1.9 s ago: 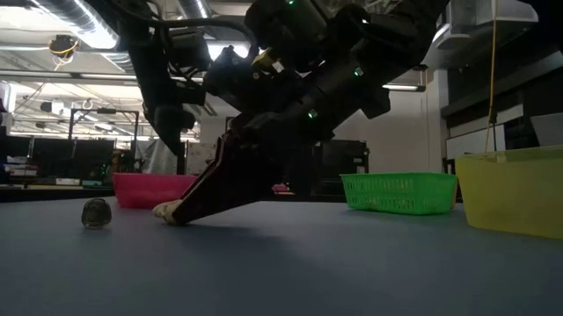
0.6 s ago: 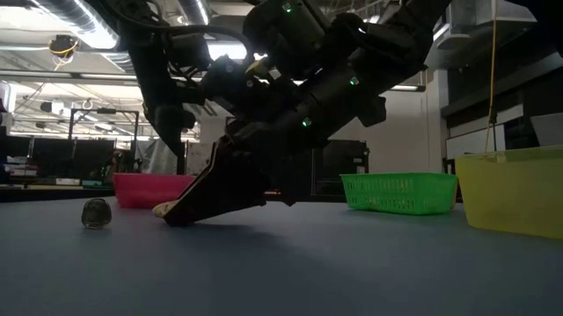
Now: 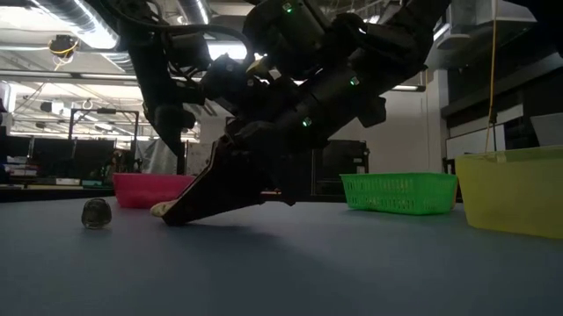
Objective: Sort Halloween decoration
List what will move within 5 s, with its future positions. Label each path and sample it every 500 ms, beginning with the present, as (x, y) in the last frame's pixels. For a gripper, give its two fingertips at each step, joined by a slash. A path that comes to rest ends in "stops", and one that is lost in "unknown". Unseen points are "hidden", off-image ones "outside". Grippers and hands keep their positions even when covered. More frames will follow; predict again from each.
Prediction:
robot's left gripper: (176, 149)/(179, 153) (176, 148)/(178, 153) (177, 148)/(179, 152) (177, 148)/(179, 152) (198, 119)/(200, 123) (196, 55)/(195, 47) (162, 57)/(153, 43) (160, 76)/(138, 57) (127, 164)/(98, 156) (116, 222)/(82, 223) (108, 229)/(86, 230)
robot's right gripper: (169, 219)/(172, 214) (151, 153)/(158, 151) (171, 149)/(177, 149) (172, 151)/(184, 150) (188, 148)/(199, 147) (278, 77)/(280, 80) (343, 45)/(341, 52) (350, 42)/(349, 48) stops

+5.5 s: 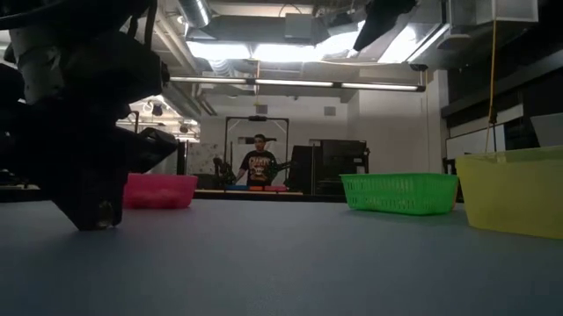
robot's left gripper: (111, 227)/(97, 227) (225, 144)/(220, 142) (302, 30)/(303, 22) outside (547, 65)/(561, 59) (533, 105)/(553, 100) (513, 111)/(546, 101) outside outside outside (155, 5)/(155, 5)
robot's right gripper: (357, 42)/(354, 50) (409, 23)/(400, 37) (451, 41)/(437, 57) (451, 66)/(442, 78) (451, 83)/(442, 94) (447, 81)/(437, 91) stops

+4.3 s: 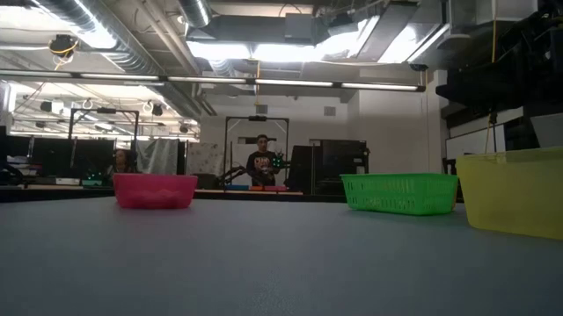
robot's left gripper: outside outside (137, 39)/(137, 39) (149, 46)/(149, 46) (161, 89)/(161, 89) (152, 128)/(152, 128) (153, 129)/(153, 129) (153, 102)/(153, 102) (147, 76)/(147, 76) stops

